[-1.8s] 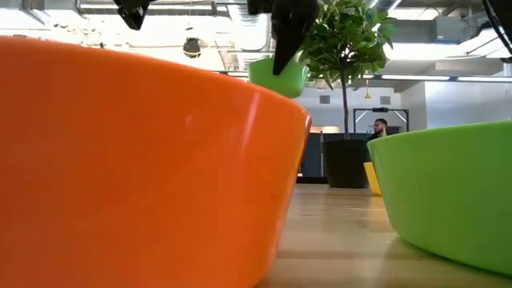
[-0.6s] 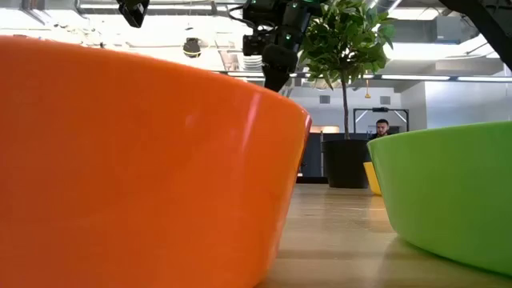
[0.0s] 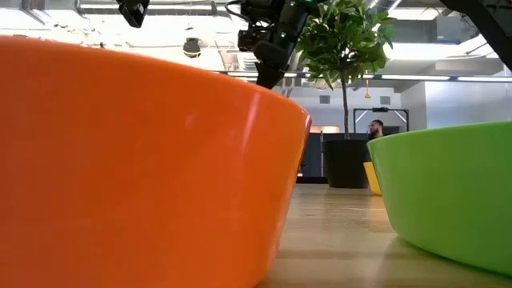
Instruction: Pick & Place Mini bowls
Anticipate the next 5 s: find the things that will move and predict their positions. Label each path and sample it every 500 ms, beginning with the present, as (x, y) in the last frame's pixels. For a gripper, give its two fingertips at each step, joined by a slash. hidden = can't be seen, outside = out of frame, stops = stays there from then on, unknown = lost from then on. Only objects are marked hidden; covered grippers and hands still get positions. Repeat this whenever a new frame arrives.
robot's left gripper: outside outside outside outside outside (142, 2)/outside (141, 12)/(136, 4) (141, 11)/(136, 3) (141, 10)/(137, 1) (142, 7)/outside (139, 7)/outside
robot's right gripper: (254, 102)/(254, 102) (250, 99)/(250, 99) (244, 87)/(245, 87) (239, 9)/(240, 12) outside/(265, 2) (292, 20)/(290, 26) (305, 41)/(303, 47) (308, 35)/(306, 42) (311, 32)/(308, 39) (311, 33)/(308, 40) (304, 43)/(302, 49)

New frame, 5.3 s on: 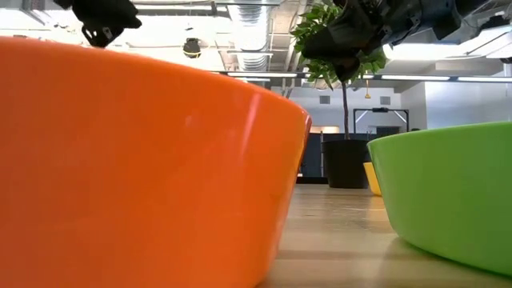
robot's left gripper: (140, 25)/(136, 16) (121, 103)/(119, 96) (102, 155)/(103, 153) (94, 162)/(94, 162) (135, 63)/(135, 63) (172, 6)/(172, 6) (160, 61)/(160, 61) (154, 80)/(154, 80) (155, 85)/(156, 85) (177, 52)/(178, 51) (168, 25)/(166, 18)
robot's right gripper: (303, 45)/(301, 51) (300, 50)/(299, 55) (300, 50)/(299, 55) (300, 49)/(299, 55) (300, 49)/(299, 55) (300, 49)/(299, 55) (300, 49)/(299, 55) (300, 49)/(299, 55) (300, 50)/(299, 55) (300, 50)/(299, 55) (298, 30)/(296, 36)

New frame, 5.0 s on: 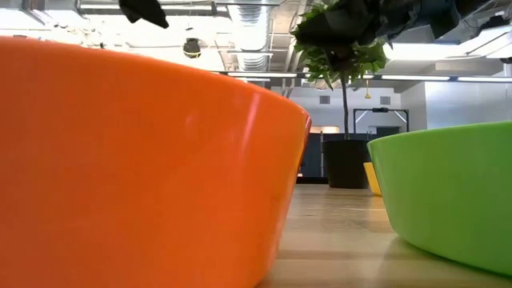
orange mini bowl: (132, 166) (132, 166) (132, 166) (132, 166) (164, 179) (206, 152) (225, 73) (213, 48) (217, 62) (212, 78) (212, 88)
robot's left gripper: (166, 27)/(162, 20) (156, 43)/(150, 36) (143, 70)/(137, 65) (143, 66)/(136, 60) (143, 65)/(137, 58) (143, 65)/(137, 58) (139, 64)/(131, 57) (133, 57)/(126, 48) (134, 43)/(127, 33) stops
robot's right gripper: (297, 28)/(295, 34) (263, 23)/(260, 32) (223, 26)/(222, 60) (213, 98)/(220, 124) (226, 146)/(233, 164) (242, 164)/(243, 165) (234, 66)/(234, 66) (227, 46)/(227, 47) (232, 64)/(232, 64) (226, 74)/(226, 74) (228, 84)/(228, 84)

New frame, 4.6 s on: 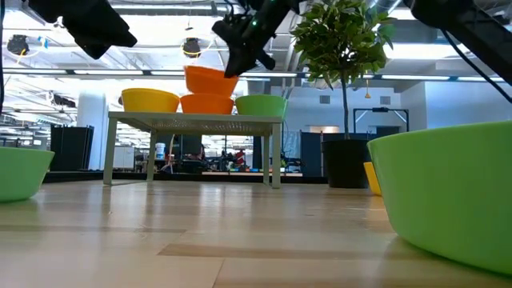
orange mini bowl: (211, 82) (212, 89) (212, 97) (213, 98) (211, 98) stops
robot's left gripper: (135, 43)/(127, 33) (135, 43)/(127, 33) (135, 44)/(128, 33) (137, 44)/(130, 34) (137, 44)/(130, 34) (137, 44)/(130, 34) (137, 44)/(130, 34) (136, 44)/(130, 34) (136, 44)/(130, 34) (144, 44)/(139, 35) (145, 40)/(140, 31)
robot's right gripper: (226, 80)/(226, 80) (228, 84)/(228, 84) (226, 83)/(229, 85) (227, 83)/(230, 86) (227, 84)/(228, 84) (220, 96)/(220, 96) (222, 69)/(224, 73) (271, 22)/(269, 28) (332, 9)/(325, 20) (394, 79)/(382, 89) (400, 124)/(388, 131)

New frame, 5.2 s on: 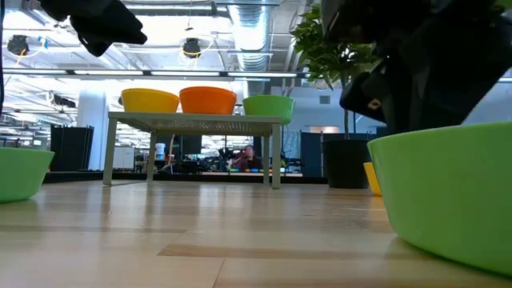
green mini bowl: (268, 109) (268, 109) (268, 109) (268, 109) (268, 109) (265, 105) (262, 105) stops
green mini bowl: (464, 194) (462, 194) (345, 114) (254, 53) (268, 75) (266, 97) (262, 98) (263, 97) (266, 91) (263, 98) (262, 98)
robot's right gripper: (420, 163)/(406, 167) (414, 174)/(413, 175) (291, 62)/(291, 62) (259, 50)/(259, 50) (275, 70)/(275, 70) (271, 90)/(271, 90) (268, 92)/(270, 92) (268, 90)/(269, 90) (272, 85)/(272, 85) (266, 96)/(268, 98) (266, 67)/(268, 69)

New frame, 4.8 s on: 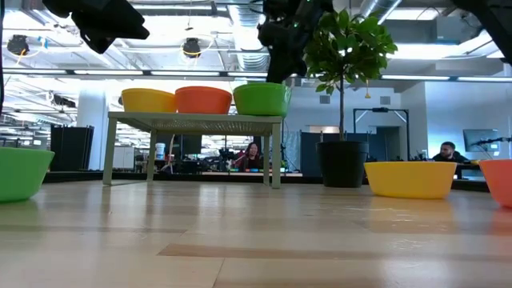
yellow mini bowl: (410, 179) (410, 179) (410, 179) (410, 179) (410, 179) (410, 179) (409, 179) (370, 162) (310, 140) (252, 122) (194, 103)
robot's left gripper: (147, 35)/(143, 24) (148, 33)/(143, 23) (141, 27)/(134, 15) (150, 20)/(145, 9) (155, 23)/(151, 12) (156, 22)/(152, 10) (157, 18)/(153, 6) (156, 15)/(152, 3) outside (174, 55)/(158, 46) (166, 75)/(160, 73)
robot's right gripper: (266, 84)/(268, 86) (275, 46)/(276, 50) (325, 76)/(323, 81) (400, 157)/(400, 159) (394, 159)/(394, 160) (392, 167)/(393, 168) (397, 182)/(397, 182) (377, 175)/(377, 175) (276, 103)/(276, 103) (193, 72)/(193, 73) (191, 72)/(191, 73)

